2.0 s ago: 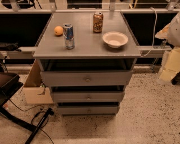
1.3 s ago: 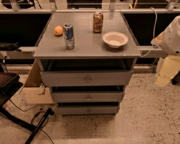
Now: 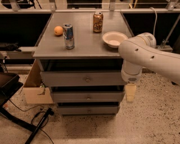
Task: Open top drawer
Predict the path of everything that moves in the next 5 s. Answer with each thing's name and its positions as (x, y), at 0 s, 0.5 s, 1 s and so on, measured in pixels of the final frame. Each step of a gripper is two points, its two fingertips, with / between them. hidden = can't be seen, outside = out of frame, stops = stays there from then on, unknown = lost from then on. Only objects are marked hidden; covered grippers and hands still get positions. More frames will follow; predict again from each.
grey wooden drawer: (87, 66) (87, 66) (87, 66) (87, 66) (87, 66) (87, 66) (87, 66) (87, 66) (87, 68) (87, 69) (87, 70)
robot gripper: (130, 102)/(128, 98) (128, 101)/(127, 96) (123, 97)/(123, 92) (120, 95)/(119, 90) (116, 94)/(115, 88) (113, 92)/(112, 85) (111, 88)/(111, 80) (113, 85)/(112, 78) (114, 84)/(113, 78) (114, 83)/(113, 78) (114, 85)/(113, 80)

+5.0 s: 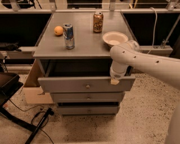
grey wooden drawer: (87, 70) (86, 72) (86, 74) (87, 75) (87, 77) (87, 79) (87, 80) (87, 82) (87, 84) (87, 86) (87, 88)
robot gripper: (114, 85)/(113, 80) (114, 87)/(113, 82) (115, 90)/(114, 84) (115, 92)/(114, 86) (116, 95)/(115, 89) (116, 98)/(115, 92) (116, 100)/(115, 93) (117, 104)/(116, 97) (119, 107)/(117, 100) (120, 111)/(119, 104) (121, 114)/(120, 107)

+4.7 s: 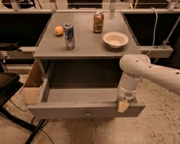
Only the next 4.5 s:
grey wooden drawer: (87, 87) (87, 89) (87, 90) (87, 91) (87, 93) (87, 94) stops
robot gripper: (121, 112)/(119, 105) (122, 115)/(120, 108) (122, 117)/(120, 110) (123, 119)/(121, 112) (123, 122)/(121, 114) (124, 125)/(122, 117) (125, 126)/(123, 118) (125, 127)/(123, 119) stops

